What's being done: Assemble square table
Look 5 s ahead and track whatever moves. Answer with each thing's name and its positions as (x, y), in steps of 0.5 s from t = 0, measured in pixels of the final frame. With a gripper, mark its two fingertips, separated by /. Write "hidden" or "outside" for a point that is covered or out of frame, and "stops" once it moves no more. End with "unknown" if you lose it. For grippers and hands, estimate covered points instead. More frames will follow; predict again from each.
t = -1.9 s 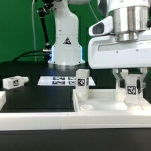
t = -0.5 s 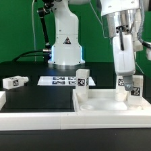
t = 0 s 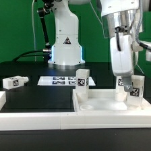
gripper: (131, 86)/(130, 89) (128, 85)/(138, 90) (121, 87)/(144, 90) (114, 87)/(143, 87) (118, 88)/(147, 88) (128, 86)/(144, 86) (128, 86)/(141, 86) (128, 86)/(138, 87) (129, 85)/(134, 87) (133, 85)/(132, 88) (135, 85)/(132, 88)

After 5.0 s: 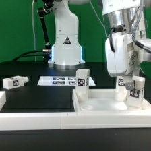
gripper: (135, 85)/(132, 88) (135, 84)/(133, 89) (130, 83)/(140, 89) (123, 85)/(148, 88) (122, 87)/outside (129, 88)/(143, 89) (128, 88)/(141, 89) (131, 87)/(139, 90) (137, 87)/(140, 91) (138, 86)/(141, 93) (132, 85)/(149, 92)

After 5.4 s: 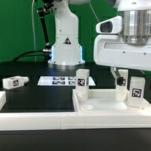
gripper: (124, 85)/(150, 90) (122, 85)/outside (128, 85)/(144, 86) (130, 85)/(143, 87) (132, 85)/(141, 88) (133, 85)/(138, 88) (135, 85)/(137, 89) (136, 84)/(136, 90) (130, 83)/(140, 92) (125, 84)/(145, 91) (127, 85)/outside

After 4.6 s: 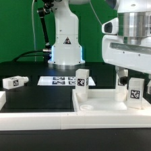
gripper: (126, 84)/(148, 91) (127, 84)/outside (128, 85)/outside (132, 86)/(145, 87) (133, 85)/(143, 88) (134, 85)/(142, 88) (136, 86)/(139, 89) (142, 87)/(140, 90) (141, 86)/(140, 91) (137, 86)/(146, 93) (128, 87)/(149, 93)

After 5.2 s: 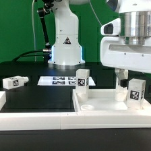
gripper: (126, 87)/(150, 92) (123, 88)/outside (130, 89)/(143, 90) (129, 89)/(139, 91) (130, 88)/(136, 91) (132, 87)/(133, 91) (135, 87)/(133, 90) (136, 86)/(132, 91) (134, 85)/(138, 91) (128, 82)/(146, 89) (124, 83)/(150, 88)

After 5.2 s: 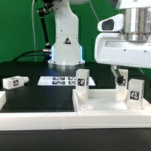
white table leg: (135, 95) (135, 95) (133, 95) (132, 95) (132, 95) (131, 95) (129, 95) stops
white square tabletop: (109, 104) (109, 104) (107, 103) (106, 103) (106, 103) (106, 102) (104, 102) stops
gripper: (123, 84)/(150, 87) (128, 85)/(141, 86) (128, 85)/(140, 86) (128, 84)/(136, 87) (131, 84)/(135, 87) (133, 85)/(132, 87) (132, 84)/(130, 86) (127, 80)/(129, 84) (114, 74)/(121, 78) (101, 74)/(116, 76) (86, 73)/(101, 75)

